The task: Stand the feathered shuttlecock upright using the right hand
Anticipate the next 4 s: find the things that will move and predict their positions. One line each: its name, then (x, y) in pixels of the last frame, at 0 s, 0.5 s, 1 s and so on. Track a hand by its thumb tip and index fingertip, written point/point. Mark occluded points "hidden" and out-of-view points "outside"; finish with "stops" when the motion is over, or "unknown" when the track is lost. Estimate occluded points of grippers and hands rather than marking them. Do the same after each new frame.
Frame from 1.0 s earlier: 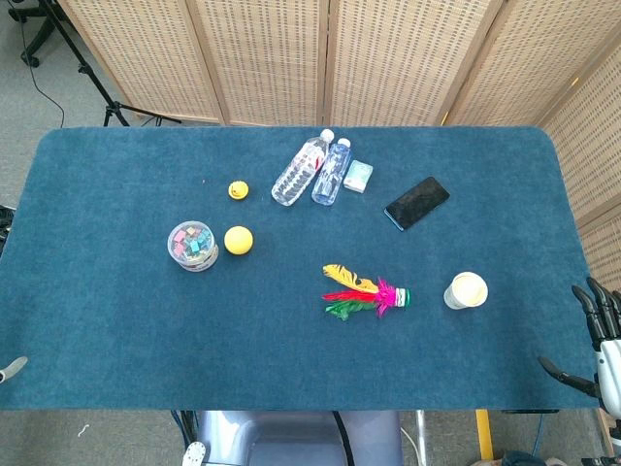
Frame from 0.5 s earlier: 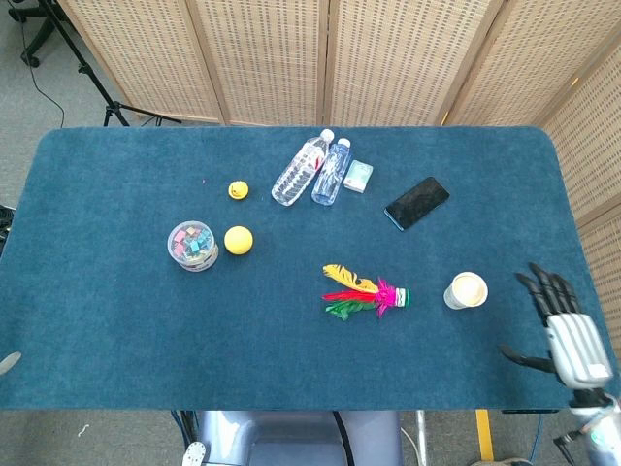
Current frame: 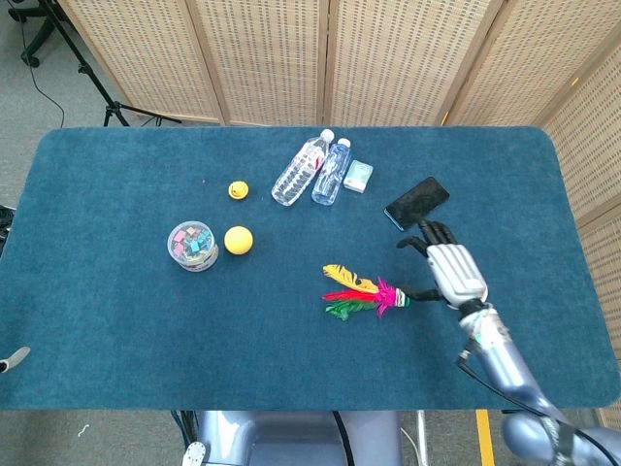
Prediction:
colorful feathered shuttlecock: (367, 293) (367, 293) (367, 293) (367, 295) (359, 294) (340, 295) (336, 303) (354, 314) (370, 317)
right robot hand: (403, 292)/(398, 246) (352, 286)/(350, 254) (341, 282)/(339, 266) (337, 282)/(340, 270) (333, 279)/(337, 269) (328, 278)/(330, 270) (334, 285)/(336, 277) (354, 299)/(357, 291) (377, 306)/(379, 299)

